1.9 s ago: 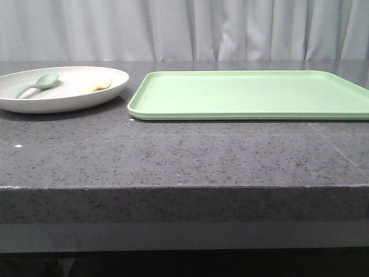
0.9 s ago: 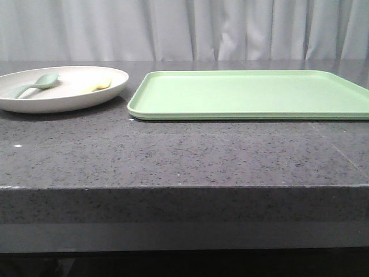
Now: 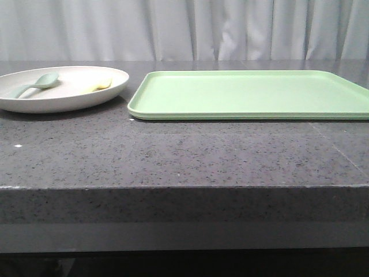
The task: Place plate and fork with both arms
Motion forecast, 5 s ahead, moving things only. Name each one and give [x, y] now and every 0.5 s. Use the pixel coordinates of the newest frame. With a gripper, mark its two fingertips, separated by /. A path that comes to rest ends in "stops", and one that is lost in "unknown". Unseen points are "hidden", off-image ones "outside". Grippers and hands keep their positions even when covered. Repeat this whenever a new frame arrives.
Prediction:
cream round plate: [59, 89] [59, 89] [59, 89] [59, 89] [59, 89] [59, 89] [59, 89] [59, 89] [58, 91] [63, 86] [94, 46]
yellow plastic fork: [97, 86] [97, 86] [97, 86] [97, 86] [97, 86] [97, 86] [97, 86] [97, 86] [97, 89] [102, 85] [134, 43]
pale green spoon: [33, 85] [33, 85] [33, 85] [33, 85] [33, 85] [33, 85] [33, 85] [33, 85] [34, 87] [40, 81] [70, 43]
robot's left gripper: outside outside outside outside outside outside outside outside/[1, 83] outside [0, 83]/[1, 83] [29, 44]/[30, 43]

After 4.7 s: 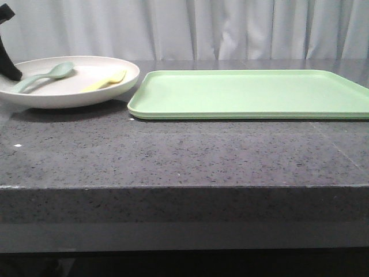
cream round plate: [66, 82] [110, 26] [198, 31] [242, 64] [264, 82] [268, 85] stops
yellow plastic fork: [105, 82] [151, 21] [230, 30] [268, 64] [287, 82] [291, 84] stops
pale green spoon: [43, 77] [85, 23] [170, 27] [208, 59] [227, 77] [231, 80] stops
robot's left gripper: [7, 77]/[8, 76] [55, 27]/[56, 26] [135, 31]/[136, 30] [174, 61]/[176, 60] [196, 80]/[202, 76] [190, 40]/[206, 32] outside outside outside outside outside

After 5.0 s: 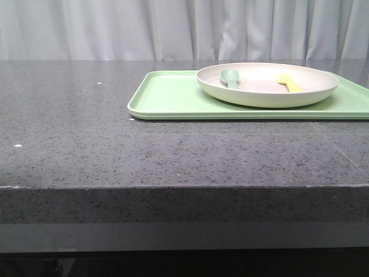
yellow plastic fork: [291, 84] [291, 84] [291, 84] [291, 84] [291, 84] [291, 84] [291, 84] [291, 83] [297, 70] [345, 43] [360, 50]
robot's right gripper: outside outside [345, 12]/outside [294, 30]/[334, 35] [289, 49]/[316, 51] [285, 70]/[306, 73] [282, 80]/[303, 83] [288, 81]/[297, 82] [290, 72]/[299, 74] [337, 29]/[348, 29] [364, 43]/outside

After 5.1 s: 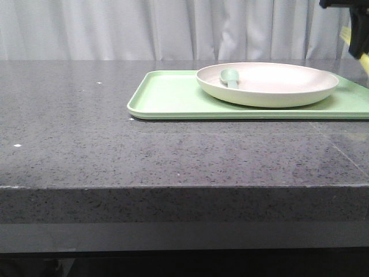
yellow plastic fork: [360, 53] [347, 83] [346, 88] [347, 90] stops
robot's right gripper: [360, 49]/[367, 49] [340, 78]/[346, 78] [337, 80]/[348, 81] [345, 67]/[356, 68] outside outside outside outside outside outside outside

